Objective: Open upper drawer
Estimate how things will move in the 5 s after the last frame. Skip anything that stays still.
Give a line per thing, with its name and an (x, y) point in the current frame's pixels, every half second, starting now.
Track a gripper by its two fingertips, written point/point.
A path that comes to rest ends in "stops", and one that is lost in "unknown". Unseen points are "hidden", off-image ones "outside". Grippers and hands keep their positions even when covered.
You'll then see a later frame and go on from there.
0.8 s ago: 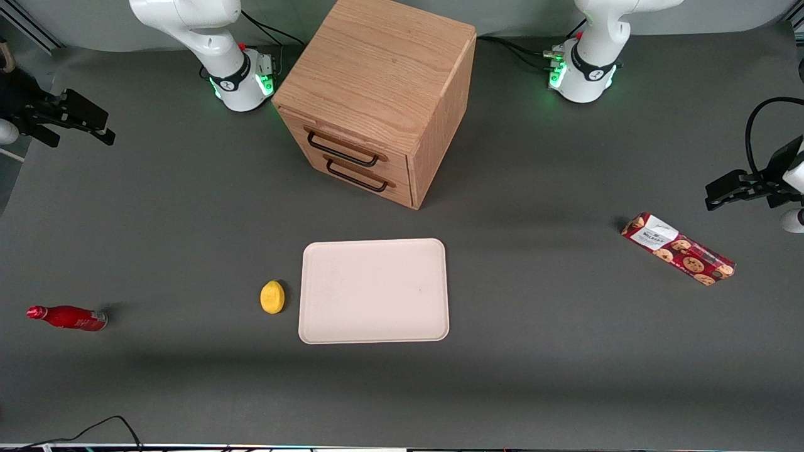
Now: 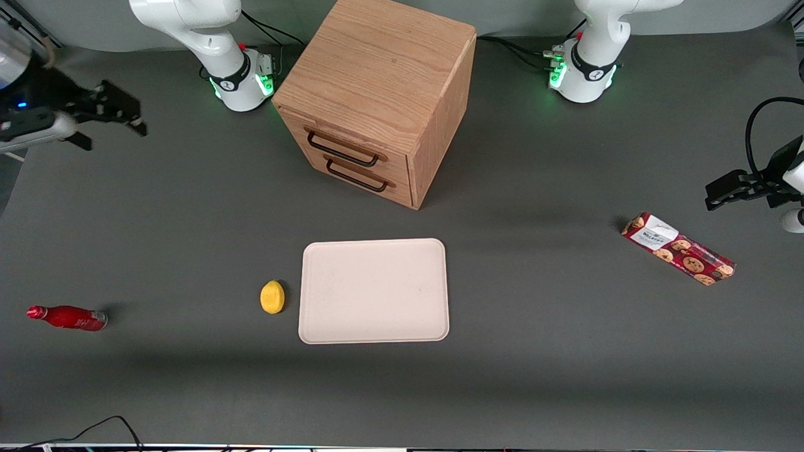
wooden upper drawer with black handle: (369, 105) (369, 105) (369, 105) (369, 105) (369, 106) (368, 108) (367, 110) (365, 115) (349, 142) (336, 166) (329, 179)
gripper: (95, 146)/(145, 132) (185, 167)/(208, 124) (258, 193)/(270, 150) (303, 192)/(318, 153) (319, 188)/(335, 152) (323, 181)/(339, 146) (324, 185)/(340, 151) (316, 195)/(334, 161) (298, 222)/(318, 189) (280, 250)/(300, 216) (247, 270)/(266, 233)

